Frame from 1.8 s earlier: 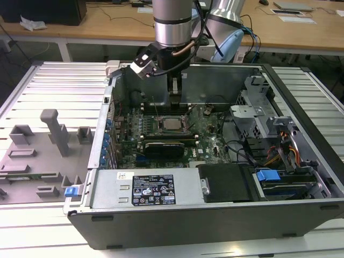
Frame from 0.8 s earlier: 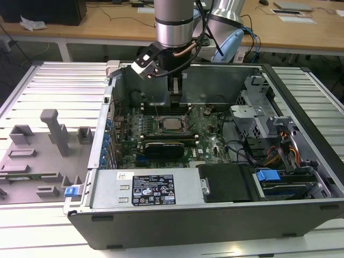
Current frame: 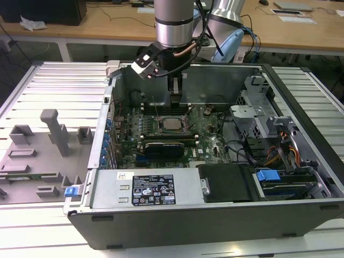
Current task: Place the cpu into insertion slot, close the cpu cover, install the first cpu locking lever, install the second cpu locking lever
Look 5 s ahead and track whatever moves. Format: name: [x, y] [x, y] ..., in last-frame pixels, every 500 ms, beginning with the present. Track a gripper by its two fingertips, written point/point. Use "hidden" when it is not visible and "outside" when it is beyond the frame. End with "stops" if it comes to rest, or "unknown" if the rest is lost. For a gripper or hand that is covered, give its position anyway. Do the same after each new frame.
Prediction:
gripper: [175, 108]/[175, 108] [175, 108]/[175, 108] [175, 107]/[175, 107] [175, 106]/[175, 106] [174, 104]/[174, 104] [181, 104]/[181, 104] [189, 104]/[189, 104] [198, 105]/[198, 104] [206, 105]/[206, 105] [207, 107]/[207, 107] [206, 110]/[206, 110]

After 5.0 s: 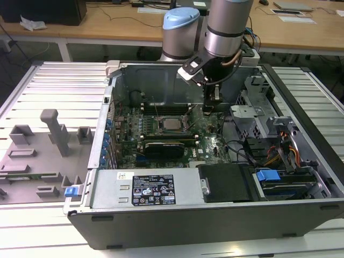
metal CPU socket cover: [191, 117] [190, 117] [189, 117] [186, 116] [184, 116] [182, 117] [180, 118] [177, 120] [174, 121] stops
gripper: [206, 110]/[206, 110] [203, 111]/[203, 111] [201, 111]/[201, 111] [195, 111]/[195, 111] [192, 111]/[192, 111] [190, 111]/[190, 111] [190, 111]/[190, 111] [185, 113]/[185, 113] [177, 116]/[177, 116] [174, 119]/[174, 118] [174, 119]/[174, 118]

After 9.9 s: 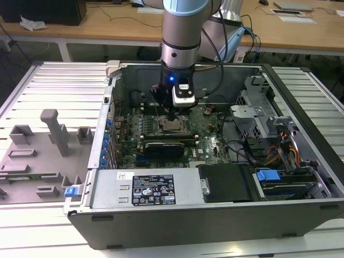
gripper: [172, 119]/[172, 119] [172, 119]/[172, 119] [173, 119]/[173, 119] [173, 120]/[173, 120] [173, 120]/[173, 120] [175, 120]/[175, 120] [174, 121]/[174, 121] [171, 121]/[171, 121] [168, 122]/[168, 122] [167, 122]/[167, 122] [166, 123]/[165, 123]

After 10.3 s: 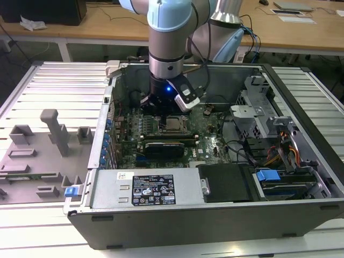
gripper: [163, 123]/[163, 123] [164, 123]/[164, 123] [165, 123]/[165, 123] [165, 120]/[165, 120] [168, 120]/[168, 120] [172, 121]/[172, 121] [173, 118]/[173, 118] [173, 114]/[173, 114] stops

